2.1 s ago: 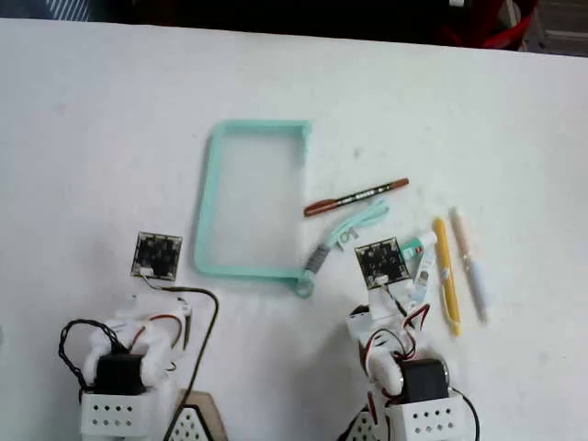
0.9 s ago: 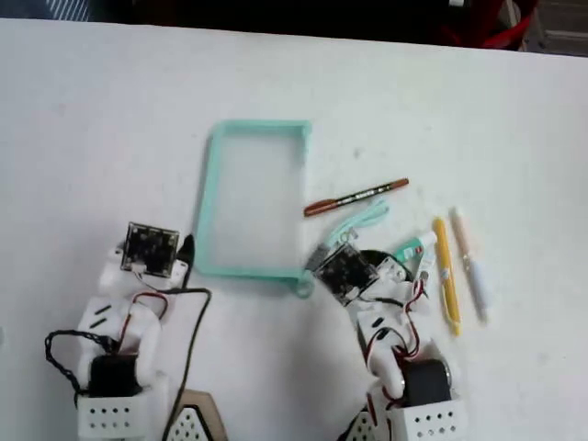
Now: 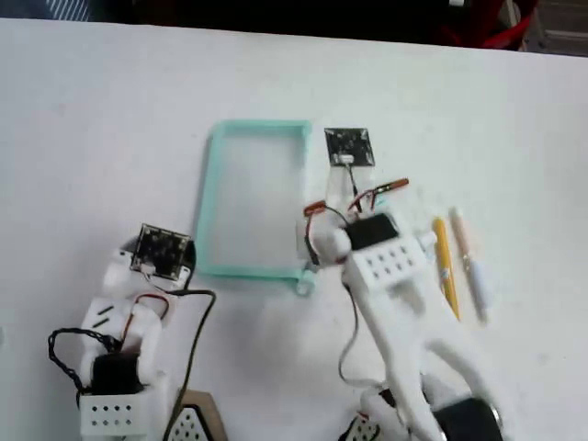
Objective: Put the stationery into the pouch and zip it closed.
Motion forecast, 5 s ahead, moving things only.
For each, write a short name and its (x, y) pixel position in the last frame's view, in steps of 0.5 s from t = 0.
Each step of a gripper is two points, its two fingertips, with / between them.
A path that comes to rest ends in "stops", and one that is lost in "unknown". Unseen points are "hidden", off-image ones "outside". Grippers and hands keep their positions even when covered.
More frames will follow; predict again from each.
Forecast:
translucent pouch with teal trim: (254, 200) (254, 200) (253, 199) (249, 198) (267, 186) (290, 185) (301, 192) (306, 195) (281, 188) (277, 181) (277, 181)
left gripper: (168, 232)/(182, 235) (168, 232)/(182, 235) (168, 232)/(182, 235) (168, 232)/(182, 235) (168, 234)/(201, 245) (182, 234)/(239, 267) (211, 223)/(273, 267) (232, 196)/(290, 232) (246, 197)/(272, 212) (249, 180)/(263, 185) (254, 179)/(266, 182)
right gripper: (322, 234)/(354, 230) (308, 257)/(338, 250) (311, 261)/(328, 259) (311, 259)/(322, 257) (336, 205)/(345, 203) (360, 155)/(373, 153) (364, 125)/(378, 123) (357, 121)/(369, 119) (346, 119)/(358, 117) (360, 123)/(372, 121) (362, 119)/(374, 117)

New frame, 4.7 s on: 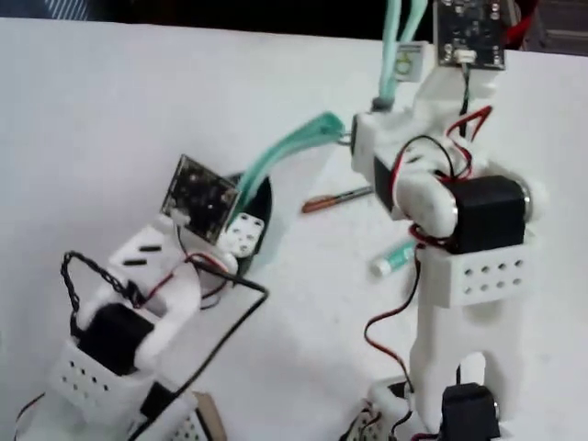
translucent pouch with teal trim: (283, 179) (273, 182) (264, 185) (271, 182) (281, 180) (271, 208) (269, 195) (267, 193) (267, 196) (271, 197) (278, 196)
left gripper: (254, 172)/(267, 176) (253, 183)/(265, 186) (252, 194)/(262, 196) (262, 191)/(272, 193) (278, 190)/(288, 192) (271, 216)/(283, 220) (257, 208)/(266, 209) (257, 208)/(266, 209) (255, 205)/(268, 208) (248, 208)/(265, 211) (236, 215)/(261, 218)
right gripper: (369, 126)/(381, 124) (357, 115)/(369, 113) (344, 103)/(356, 101) (341, 107)/(353, 105) (338, 115)/(350, 113) (308, 119)/(320, 117) (311, 129)/(322, 126) (252, 155)/(264, 150) (259, 141)/(271, 136) (275, 129)/(287, 124) (285, 124)/(297, 120)

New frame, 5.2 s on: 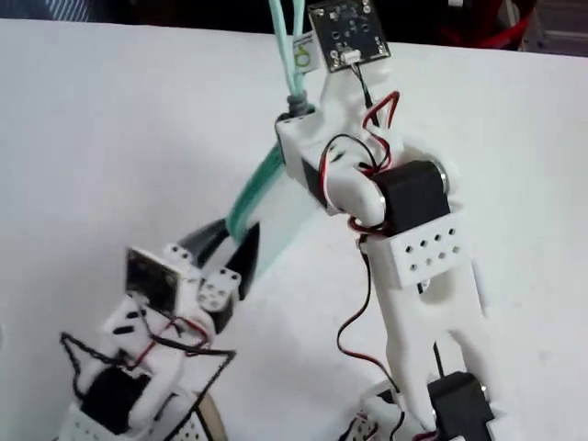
translucent pouch with teal trim: (280, 196) (284, 191) (286, 186) (291, 185) (290, 183) (287, 182) (284, 181) (277, 180) stops
brown and black marker: hidden hidden hidden (362, 192) (362, 192) (362, 192) (362, 192) (362, 192) (362, 192) (383, 183) (405, 173)
left gripper: (231, 218)/(259, 220) (243, 215)/(264, 216) (250, 213)/(267, 214) (254, 216)/(270, 218) (254, 216)/(270, 218) (249, 214)/(266, 215) (245, 211)/(263, 212) (240, 209)/(256, 208) stops
right gripper: (289, 122)/(301, 118) (279, 137)/(291, 132) (265, 154)/(277, 149) (256, 183)/(266, 175) (241, 201)/(251, 193) (341, 174)/(362, 170) (441, 147)/(473, 147) (404, 165)/(427, 187) (382, 178)/(397, 197) (409, 164)/(421, 179) (435, 150)/(445, 161)

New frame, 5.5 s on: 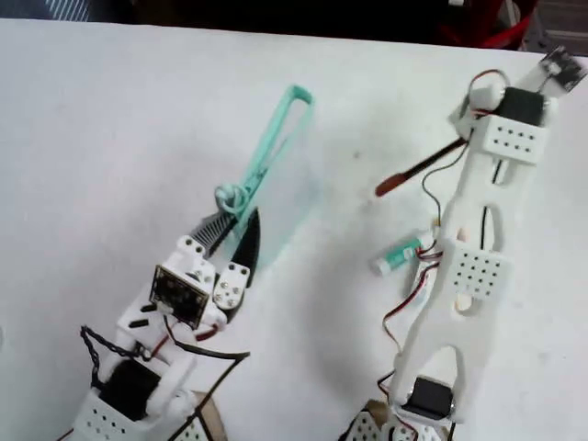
translucent pouch with teal trim: (277, 180) (292, 181) (296, 185) (295, 186) (292, 187) (290, 188) (291, 185) (292, 183) stops
brown and black marker: (426, 164) (396, 82) (364, 67) (342, 93) (324, 124) (310, 149) (315, 148) (320, 146) stops
left gripper: (240, 209)/(256, 208) (255, 216)/(272, 217) (260, 219)/(278, 221) (254, 214)/(275, 217) (246, 208)/(270, 212) (238, 203)/(266, 208) (234, 204)/(265, 211) (230, 205)/(264, 213) (227, 204)/(263, 213) (227, 195)/(265, 206) (226, 186)/(267, 198)
right gripper: (462, 136)/(469, 143) (434, 26)/(446, 29) (377, 14)/(401, 9) (348, 45)/(370, 39) (328, 80)/(345, 75) (313, 108)/(325, 104) (319, 107)/(331, 103) (324, 105)/(336, 102) stops

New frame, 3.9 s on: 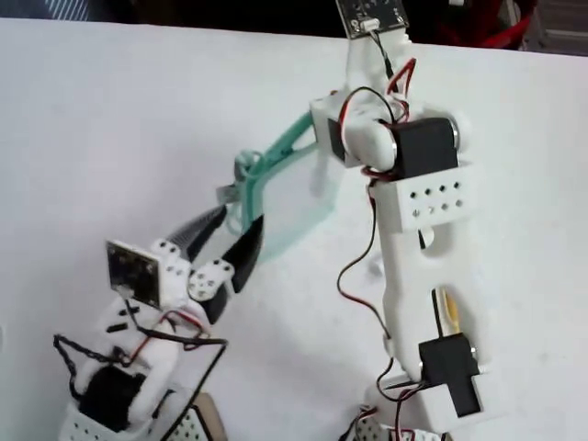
translucent pouch with teal trim: (292, 181) (292, 180) (291, 180) (290, 179) (295, 175) (300, 171) (304, 167) (304, 163) (304, 160) stops
brown and black marker: (324, 144) (324, 145) (324, 145) (324, 145) (325, 150) (325, 154) (324, 160) (319, 169) (314, 179) (311, 185) (311, 185)
left gripper: (227, 206)/(263, 215) (227, 197)/(265, 207) (226, 188)/(267, 200) (226, 179)/(269, 192) (245, 180)/(277, 189) (263, 181)/(286, 186) (278, 182)/(291, 184) (273, 182)/(287, 183) (269, 181)/(282, 182) stops
right gripper: (328, 104)/(340, 101) (328, 104)/(340, 101) (327, 104)/(339, 102) (327, 105)/(339, 102) (326, 106)/(339, 103) (325, 107)/(338, 103) (336, 117)/(350, 112) (392, 163)/(411, 155) (449, 209)/(472, 198) (471, 242)/(496, 229) (454, 249)/(474, 239)

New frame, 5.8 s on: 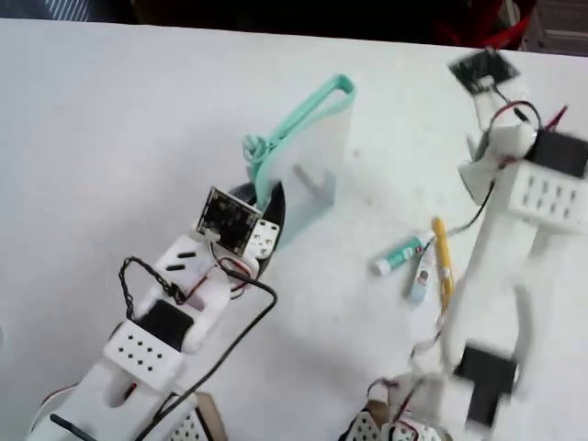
translucent pouch with teal trim: (304, 158) (304, 158) (304, 158) (304, 158) (304, 158) (304, 160) (306, 167) stops
brown and black marker: (311, 185) (311, 185) (311, 185) (311, 185) (311, 185) (309, 187) (309, 195) stops
pink and lavender pen: hidden (401, 60) (364, 49) (335, 41) hidden (311, 177) (312, 184) stops
green and white glue stick: (404, 253) (404, 253) (404, 253) (404, 253) (404, 253) (404, 253) (404, 253) (404, 254) (404, 251) (402, 245) (401, 241)
left gripper: (266, 181)/(279, 182) (266, 181)/(279, 182) (266, 182)/(279, 182) (266, 182)/(279, 183) (266, 182)/(279, 183) (266, 183)/(281, 185) (267, 185)/(295, 192) (267, 186)/(302, 197) stops
right gripper: (485, 175)/(497, 170) (403, 75)/(424, 71) (350, 37)/(372, 35) (314, 43)/(349, 38) (336, 68)/(394, 58) (404, 126)/(454, 121) (409, 216)/(446, 212) (403, 238)/(434, 240) (403, 233)/(428, 238) (403, 220)/(423, 225) (403, 210)/(418, 214)

